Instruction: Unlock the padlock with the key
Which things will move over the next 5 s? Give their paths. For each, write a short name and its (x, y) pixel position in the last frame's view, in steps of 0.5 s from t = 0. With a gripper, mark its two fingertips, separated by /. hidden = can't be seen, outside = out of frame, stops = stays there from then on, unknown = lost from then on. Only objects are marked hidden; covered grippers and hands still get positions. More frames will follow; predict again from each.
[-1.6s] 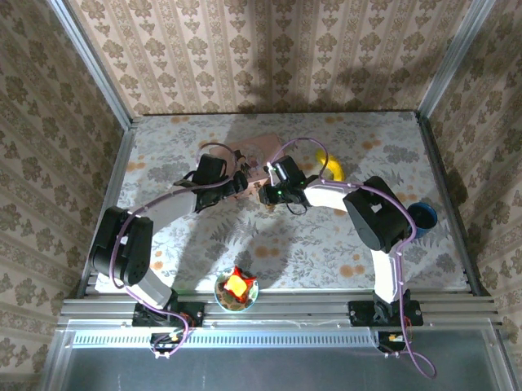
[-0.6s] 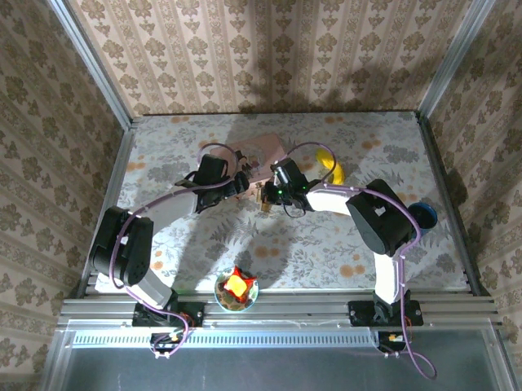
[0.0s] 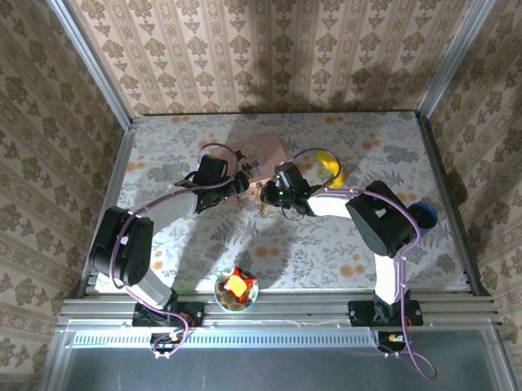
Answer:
brass padlock: (263, 199) (264, 197) (264, 194) (265, 193) (268, 191) stops
small key: (262, 213) (260, 210) (259, 208) (259, 206) (261, 204) (262, 203) (260, 204) (259, 206) (258, 206) (257, 205) (259, 201)
robot's right gripper: (263, 194)/(264, 194) (264, 193)/(265, 193) (266, 190)/(266, 191) (267, 188)/(268, 189) (269, 186)/(271, 187) (269, 184)/(272, 187) (266, 188)/(269, 190) (266, 191)/(266, 191) (267, 190)/(267, 191) (266, 189)/(266, 189) (270, 186)/(270, 186)

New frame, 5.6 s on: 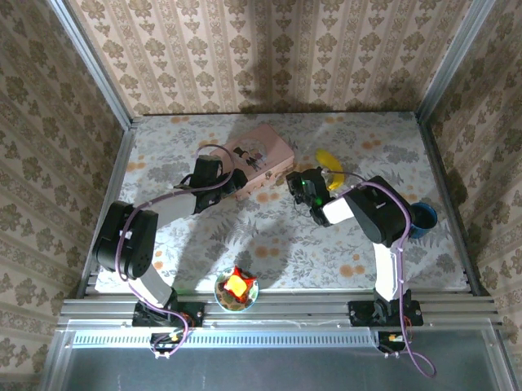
pink tin box: (252, 161) (251, 160) (240, 158) (233, 156) (233, 155) (244, 153) (256, 156) stops
brass padlock: (286, 178) (289, 177) (306, 192) (321, 213) (322, 217) (323, 219) (324, 220) (319, 221) (298, 218) (304, 220) (304, 220)
small key: (276, 185) (278, 184) (299, 205) (318, 228) (320, 231) (322, 234) (323, 235) (318, 235) (296, 231) (303, 233) (303, 233)
robot's left gripper: (227, 189)/(242, 180) (228, 187)/(241, 180) (211, 182)/(221, 174) (194, 182)/(210, 169) (191, 161)/(211, 148) (209, 149)/(228, 144) (226, 151)/(244, 146) (211, 159)/(232, 150) (203, 162)/(224, 151) (192, 165)/(213, 154) (167, 175)/(191, 163)
robot's right gripper: (288, 176)/(288, 177) (291, 174)/(291, 174) (304, 183)/(305, 183) (323, 212)/(324, 212) (324, 216)/(325, 216) (325, 218)/(326, 218) (325, 219)/(326, 219) (317, 218)/(318, 218) (299, 214)/(299, 215) (301, 216)/(313, 218) (313, 188)/(334, 190)

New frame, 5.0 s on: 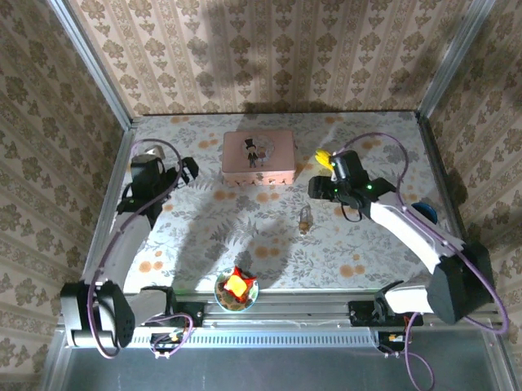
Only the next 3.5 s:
robot's left gripper: (167, 176)/(191, 163) (151, 197)/(178, 186) (150, 190)/(179, 184) (154, 189)/(182, 188) (162, 187)/(189, 188) (166, 183)/(193, 186) stops
robot's right gripper: (314, 187)/(335, 189) (333, 185)/(362, 184) (345, 183)/(376, 183) (345, 178)/(376, 176) (349, 181)/(379, 179) (342, 187)/(371, 183) (346, 177)/(374, 175) (341, 180)/(367, 176)

